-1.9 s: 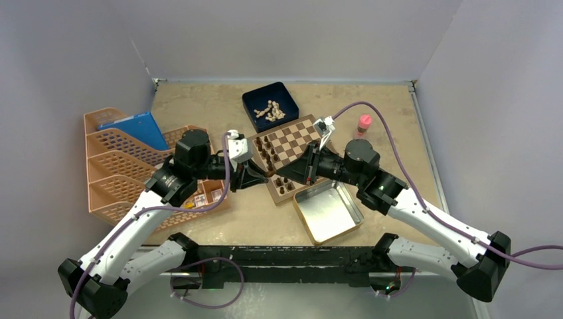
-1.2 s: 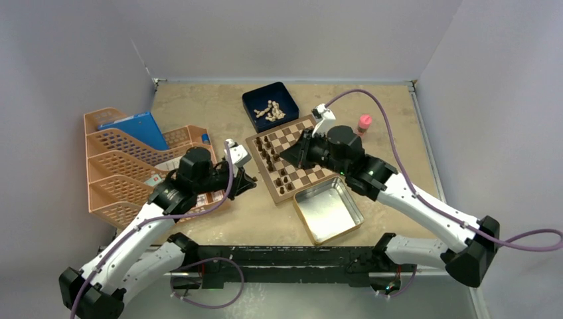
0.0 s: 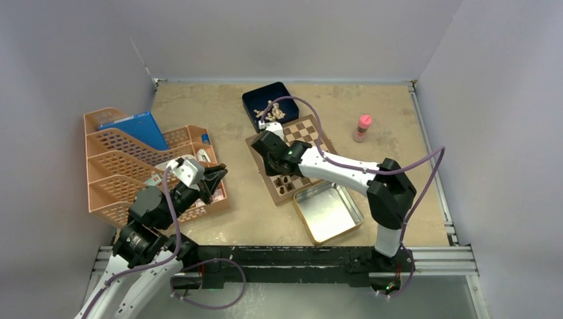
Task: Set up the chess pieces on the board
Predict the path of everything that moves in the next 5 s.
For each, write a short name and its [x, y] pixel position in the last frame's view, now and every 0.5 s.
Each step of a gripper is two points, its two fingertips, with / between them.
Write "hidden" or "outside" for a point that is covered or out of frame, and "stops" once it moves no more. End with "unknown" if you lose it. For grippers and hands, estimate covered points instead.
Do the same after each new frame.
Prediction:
dark brown chess pawn: [223, 167] [222, 166] [222, 166] [222, 166] [223, 167] [223, 167] [225, 167] [229, 168] [240, 175] [251, 183] [253, 183]
robot's left gripper: [224, 166]/[226, 168] [223, 166]/[225, 167] [223, 166]/[225, 168] [223, 166]/[225, 168] [224, 167]/[226, 168] [225, 167]/[227, 168] [226, 167]/[228, 169] [229, 168]/[231, 170] [242, 176]/[243, 177] [254, 183]/[255, 185] [255, 184]/[256, 186]
robot's right gripper: [272, 168]/[273, 168] [272, 172]/[274, 171] [273, 171]/[275, 171] [272, 171]/[274, 171] [273, 171]/[275, 171] [272, 171]/[275, 171] [272, 172]/[276, 171] [270, 168]/[276, 167] [265, 156]/[273, 154] [249, 172]/[254, 170] [251, 181]/[254, 180]

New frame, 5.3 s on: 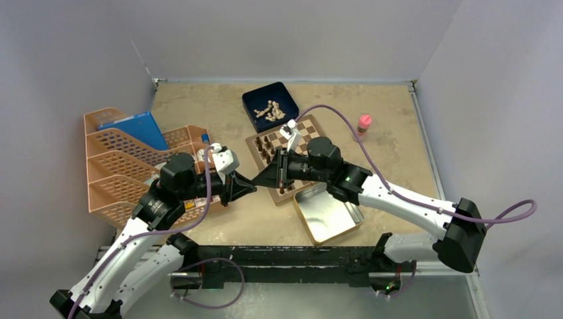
dark brown chess pawn: [253, 183] [265, 172] [267, 171] [267, 170] [268, 170] [268, 168] [268, 163] [267, 158] [268, 153] hidden hidden
robot's left gripper: [255, 185]/[256, 187] [248, 173]/[254, 183] [258, 162]/[261, 166] [261, 161]/[262, 164] [264, 163]/[265, 165] [264, 165]/[265, 166] [266, 166]/[266, 167] [262, 161]/[263, 162] [269, 149]/[271, 150] [274, 151]/[276, 152] [275, 159]/[278, 160]
robot's right gripper: [253, 182]/[254, 182] [269, 169]/[270, 169] [272, 167]/[271, 167] [274, 166]/[273, 166] [271, 166]/[271, 166] [271, 165]/[270, 165] [271, 163]/[270, 163] [279, 164]/[278, 166] [305, 163]/[312, 164] [326, 160]/[335, 158] [338, 159]/[347, 158]

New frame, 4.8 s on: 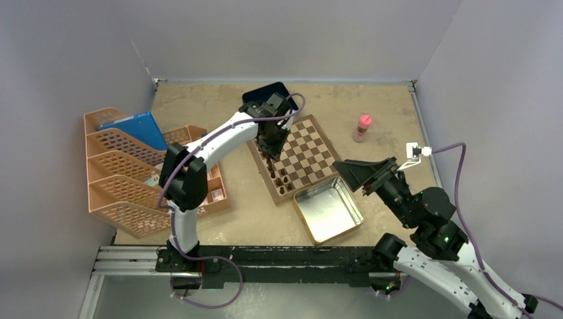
robot's left gripper: [275, 158]/[278, 159] [276, 162]/[278, 163] [278, 163]/[280, 164] [278, 164]/[280, 165] [277, 165]/[279, 166] [277, 165]/[280, 166] [277, 165]/[281, 167] [277, 155]/[286, 160] [266, 128]/[283, 136] [228, 164]/[242, 173] [224, 170]/[239, 178]
robot's right gripper: [334, 161]/[343, 159] [338, 160]/[348, 159] [337, 159]/[347, 158] [336, 159]/[347, 158] [336, 159]/[347, 158] [336, 160]/[347, 159] [334, 160]/[345, 159] [329, 162]/[341, 161] [319, 165]/[335, 166] [332, 152]/[351, 156] [337, 156]/[354, 158]

